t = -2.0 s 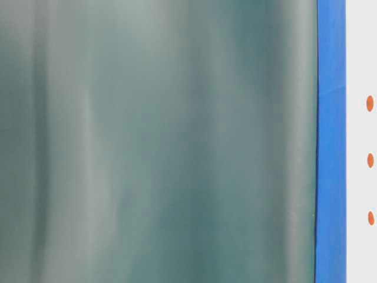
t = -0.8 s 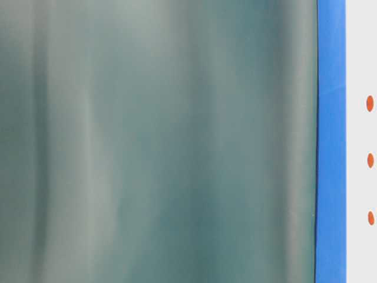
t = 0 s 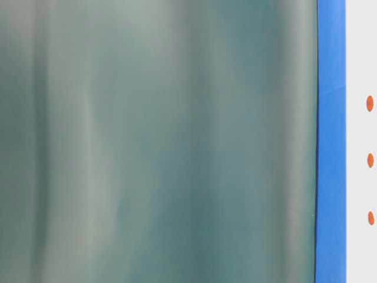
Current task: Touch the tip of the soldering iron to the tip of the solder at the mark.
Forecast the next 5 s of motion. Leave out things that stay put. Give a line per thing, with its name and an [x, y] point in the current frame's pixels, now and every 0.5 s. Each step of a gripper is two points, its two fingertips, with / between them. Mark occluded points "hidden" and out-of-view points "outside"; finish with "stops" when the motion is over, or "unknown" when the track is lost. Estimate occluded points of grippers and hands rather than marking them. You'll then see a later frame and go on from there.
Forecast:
red-handled soldering iron: hidden hidden hidden hidden hidden [326, 50] [317, 60] [315, 62] [315, 62] [315, 62] [318, 67]
yellow solder wire: hidden hidden hidden hidden hidden [331, 229] [321, 232] [339, 247] [369, 253] [376, 256] [375, 254]
left gripper: outside outside outside outside outside [328, 252]/[324, 245] [319, 249]/[316, 242] [332, 276]/[329, 271] [358, 282]/[355, 282] [365, 282]/[362, 282] [363, 282]/[360, 282]
right gripper: outside outside outside outside outside [339, 15]/[333, 21] [330, 33]/[325, 39] [328, 37]/[323, 43] [328, 37]/[323, 43] [328, 37]/[323, 43] [332, 45]/[327, 51]

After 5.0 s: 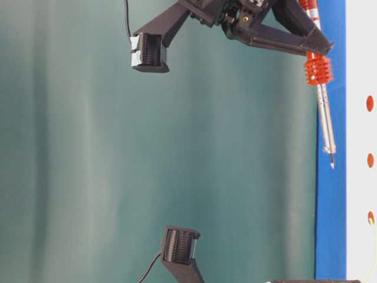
red-handled soldering iron: [318, 67] [323, 74] [335, 89] [345, 103] [346, 101] [346, 101] [346, 101] [343, 104] [343, 105] [337, 96] [330, 86]
yellow solder wire: [375, 254] [375, 254] [375, 254] [375, 253] [374, 251] [374, 251] [375, 252] [375, 252] [375, 252] [358, 256] [340, 261]
right gripper: [332, 45]/[327, 51] [339, 59]/[333, 65] [352, 85]/[346, 91] [362, 98]/[356, 104] [363, 96]/[358, 103] [363, 96]/[358, 102] [363, 96]/[358, 102] [361, 98]/[355, 105] [361, 99]/[356, 106] [354, 89]/[349, 95] [346, 78]/[341, 84]

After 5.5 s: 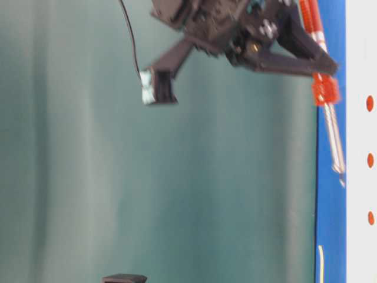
red-handled soldering iron: [323, 75] [323, 70] [324, 65] [324, 60] [335, 61] [346, 61] [353, 61] stops
yellow solder wire: [322, 265] [335, 254] [347, 242] [360, 230] stops
right gripper: [338, 66]/[333, 72] [338, 55]/[333, 60] [338, 43]/[332, 49] [338, 31]/[332, 37] [349, 33]/[343, 40] [360, 36]/[355, 42] [368, 37]/[363, 43] stops

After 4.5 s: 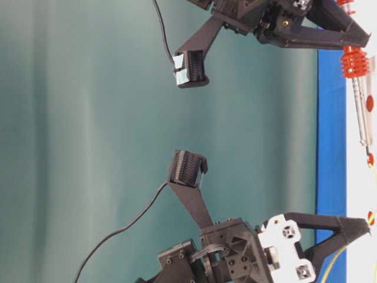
red-handled soldering iron: [355, 61] [355, 61] [355, 61] [355, 61] [353, 60] [352, 60] [325, 42] [329, 34] [333, 35] [332, 35] [346, 30]
yellow solder wire: [361, 231] [361, 230] [361, 230] [361, 230] [343, 238] [326, 246] [319, 249] [314, 239] [300, 206] [321, 201] [323, 200]
left gripper: [369, 229]/[366, 223] [369, 229]/[366, 223] [369, 229]/[366, 222] [369, 229]/[366, 222] [344, 251]/[341, 245] [319, 274]/[316, 268] [309, 282]/[306, 278] [305, 268]/[302, 261] [320, 189]/[317, 183] [360, 159]/[357, 153] [362, 161]/[359, 154]
right gripper: [370, 36]/[365, 42] [370, 36]/[365, 42] [370, 36]/[365, 42] [370, 36]/[365, 42] [368, 35]/[363, 42] [367, 34]/[361, 41] [338, 0]/[333, 4] outside outside outside outside

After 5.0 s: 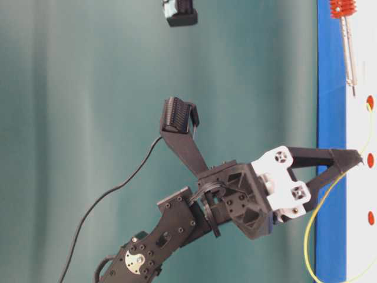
red-handled soldering iron: [346, 29] [356, 33] stops
yellow solder wire: [323, 200] [325, 202] [325, 203] [325, 204] [325, 205] [324, 203] [323, 202] [323, 201] [323, 202] [322, 210] [316, 232]
left gripper: [362, 161]/[359, 154] [365, 164]/[362, 158] [365, 166]/[362, 160] [365, 167]/[362, 160] [366, 169]/[363, 162] [364, 166]/[361, 159] [363, 164]/[360, 157] [363, 164]/[360, 156] [364, 165]/[361, 158] [351, 187]/[348, 180] [315, 245]/[312, 238]

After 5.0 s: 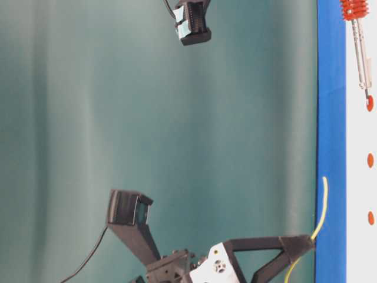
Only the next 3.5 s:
red-handled soldering iron: [358, 32] [317, 34] [290, 33] hidden hidden hidden hidden hidden
yellow solder wire: [316, 233] [303, 237] [296, 231] hidden hidden hidden hidden hidden
left gripper: [314, 246]/[312, 239] [297, 263]/[294, 256] [291, 273]/[288, 266] outside outside outside outside outside

